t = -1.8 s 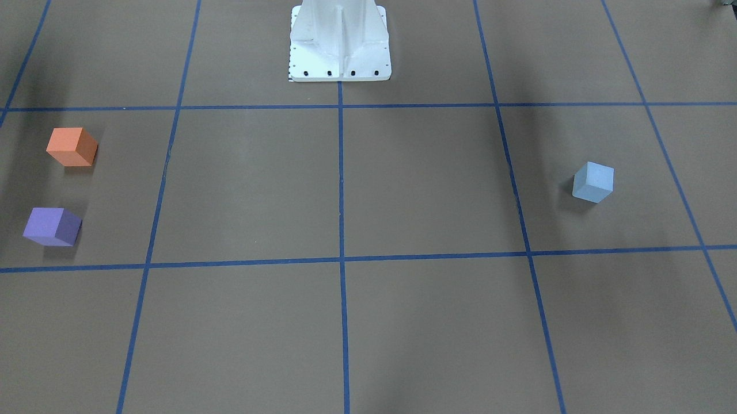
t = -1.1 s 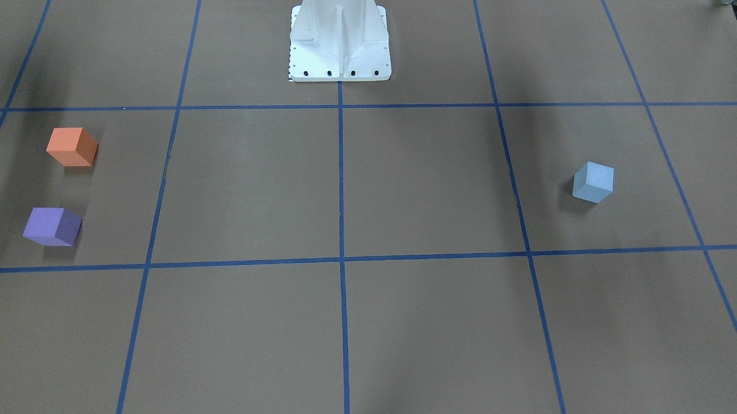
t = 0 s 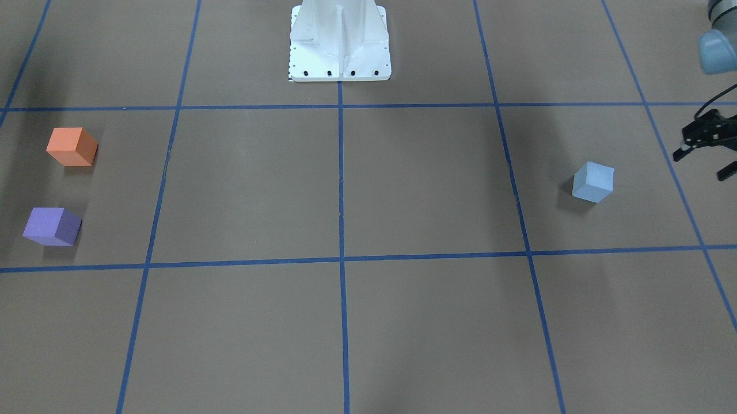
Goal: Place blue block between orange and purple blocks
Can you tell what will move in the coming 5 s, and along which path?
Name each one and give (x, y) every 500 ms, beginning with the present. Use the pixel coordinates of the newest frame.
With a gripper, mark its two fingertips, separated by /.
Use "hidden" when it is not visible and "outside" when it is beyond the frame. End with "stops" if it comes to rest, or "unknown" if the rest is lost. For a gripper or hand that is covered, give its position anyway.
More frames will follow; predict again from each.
light blue block: (593, 182) (593, 182) (578, 183) (550, 185) (523, 188) (434, 188) (350, 188) (347, 189) stops
robot's left gripper: (721, 178)/(678, 160) (645, 186)/(606, 175) (613, 189)/(574, 181) (595, 190)/(570, 185) (554, 194)/(532, 189) (430, 189)/(406, 187) (356, 193)/(333, 194) (359, 192)/(321, 193) (371, 200)/(326, 195) (458, 239)/(407, 224) (616, 263)/(563, 239)
robot's right gripper: outside outside outside outside outside outside outside outside outside (21, 141)/outside (196, 161)/(150, 179)

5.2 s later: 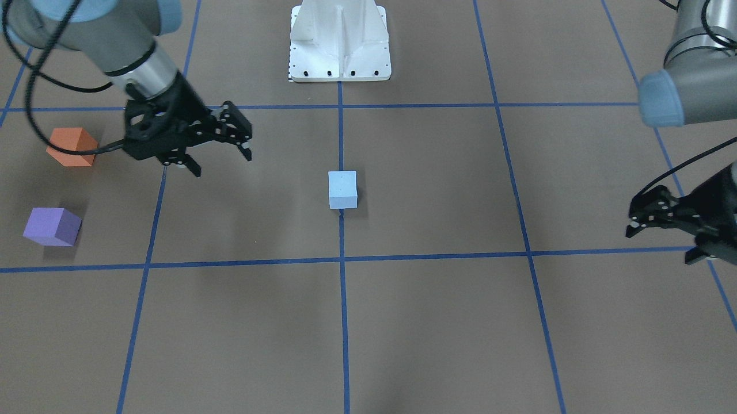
light blue block: (342, 190) (342, 190) (342, 190) (339, 189) (315, 184) (290, 179) (244, 173) (138, 164) (79, 165) (72, 174) (65, 184)
robot's left gripper: (679, 258)/(624, 233) outside outside outside outside outside outside outside stops
robot's right gripper: (244, 160)/(197, 175) (318, 153)/(273, 163) (357, 171)/(315, 177) (360, 187)/(320, 190) (360, 200)/(328, 203) (340, 196)/(315, 198) (259, 183)/(229, 186) (156, 172)/(123, 177) (76, 168)/(46, 171) (58, 188)/(33, 190) (66, 192)/(41, 193)

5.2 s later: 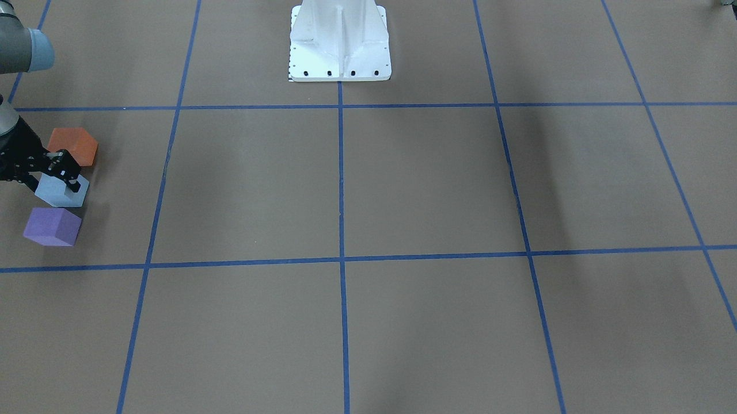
robot's right gripper: (72, 193)/(43, 194) (74, 189)/(31, 191) outside outside outside stops

